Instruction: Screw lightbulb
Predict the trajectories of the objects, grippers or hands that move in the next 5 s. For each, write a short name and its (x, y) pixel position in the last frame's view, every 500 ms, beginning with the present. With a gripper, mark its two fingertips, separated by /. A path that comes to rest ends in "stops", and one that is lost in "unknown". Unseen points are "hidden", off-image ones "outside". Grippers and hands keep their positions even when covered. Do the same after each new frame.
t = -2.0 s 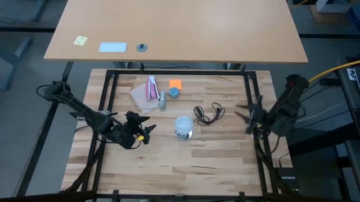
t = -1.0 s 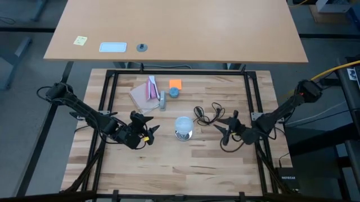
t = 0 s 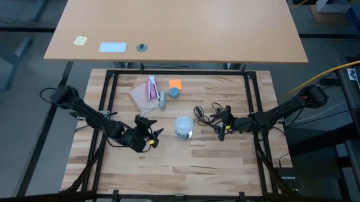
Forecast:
robot's left gripper: (158, 121)/(164, 128) (174, 125)/(179, 132) (181, 125)/(185, 132) (183, 125)/(187, 133) (183, 128)/(185, 134) (187, 124)/(189, 131) stops
robot's right gripper: (207, 124)/(210, 116) (208, 123)/(210, 115) (205, 126)/(208, 118) (202, 127)/(205, 120) (202, 127)/(204, 120) (201, 126)/(204, 119) (201, 126)/(204, 119) (201, 125)/(203, 117) (196, 124)/(197, 117) (190, 128)/(190, 121) (193, 139)/(192, 131)

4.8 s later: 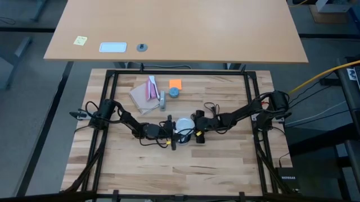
white light bulb: (185, 126) (185, 125) (184, 124) (184, 124) (184, 124) (185, 124) stops
black power cord: (205, 115) (207, 123) (209, 131) (211, 136) (213, 138) (208, 149) (204, 156) (205, 156) (209, 153) (213, 148) (214, 145)
robot's right gripper: (192, 134)/(192, 127) (189, 142)/(189, 135) (188, 148)/(187, 140) (185, 145)/(186, 137) (191, 126)/(194, 118) (189, 134)/(191, 127) (184, 139)/(186, 131) (186, 144)/(189, 136) (194, 138)/(198, 131) (197, 132)/(201, 126) (198, 132)/(202, 126)

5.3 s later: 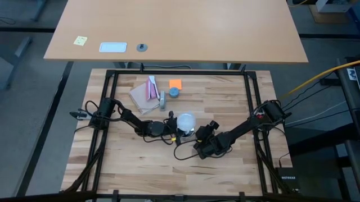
black power cord: (214, 145) (216, 139) (216, 136) (217, 134) (216, 134) (216, 134) (216, 135) (216, 135) (217, 136) stops
robot's right gripper: (198, 132)/(202, 126) (199, 129)/(204, 123) (199, 129)/(203, 123) (202, 133)/(206, 126) (199, 125)/(203, 118) (195, 129)/(199, 122) (190, 133)/(193, 127) (190, 135)/(190, 134) (188, 133)/(188, 133) (192, 124)/(192, 124) (191, 128)/(192, 127)

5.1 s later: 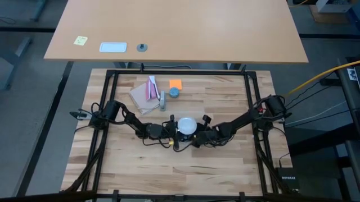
black power cord: (217, 138) (218, 141) (217, 143) (216, 145) (215, 145) (211, 149) (204, 159) (203, 159) (199, 159) (185, 161) (181, 164)
robot's right gripper: (191, 130)/(191, 129) (192, 136)/(192, 136) (188, 136)/(189, 135) (191, 124)/(191, 124) (190, 127)/(190, 127) (191, 135)/(191, 135) (190, 133)/(190, 133) (190, 125)/(190, 124) (186, 132)/(186, 132) (184, 141)/(184, 141) (192, 130)/(192, 130)

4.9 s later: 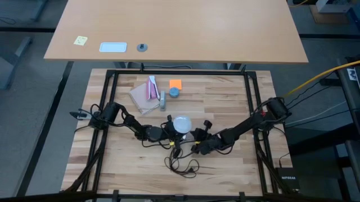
white light bulb: (182, 125) (184, 125) (187, 125) (189, 124) (190, 124) (190, 125) (191, 125) (189, 126) (184, 127) (179, 128) (180, 126)
chrome lamp base: (179, 135) (181, 135) (184, 134) (186, 133) (187, 133) (187, 134) (186, 134) (184, 135) (181, 135) (178, 136) (178, 135)
robot's left gripper: (188, 127)/(190, 131) (191, 132)/(192, 137) (193, 128)/(194, 133) (195, 126)/(196, 131) (195, 125)/(196, 129) (195, 127)/(196, 132) (195, 127)/(197, 135) (193, 123)/(196, 132) (188, 123)/(192, 131) (183, 123)/(188, 130) (181, 125)/(187, 131)
robot's right gripper: (190, 132)/(190, 132) (191, 124)/(191, 124) (198, 120)/(198, 120) (195, 115)/(195, 115) (193, 114)/(193, 113) (192, 115)/(192, 115) (192, 115)/(192, 115) (192, 115)/(192, 115) (189, 115)/(190, 115) stops

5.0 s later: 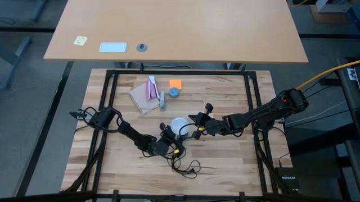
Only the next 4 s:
white light bulb: (180, 126) (180, 126) (175, 125) (172, 123) (172, 123) (173, 125) (174, 125) (175, 125) (177, 124)
black power cord: (183, 164) (183, 164) (182, 161) (181, 158) (181, 157) (182, 158) (182, 159) stops
robot's left gripper: (181, 125)/(187, 131) (181, 126)/(187, 133) (172, 125)/(178, 130) (170, 124)/(175, 129) (172, 124)/(178, 128) (175, 123)/(180, 128) (176, 125)/(179, 128) (179, 127)/(181, 131) (181, 125)/(183, 129)
robot's right gripper: (189, 116)/(189, 116) (189, 116)/(189, 116) (189, 117)/(189, 117) (189, 117)/(189, 117) (187, 121)/(187, 121) (187, 127)/(187, 127) (185, 128)/(185, 127) (184, 122)/(184, 122) (183, 125)/(183, 125)

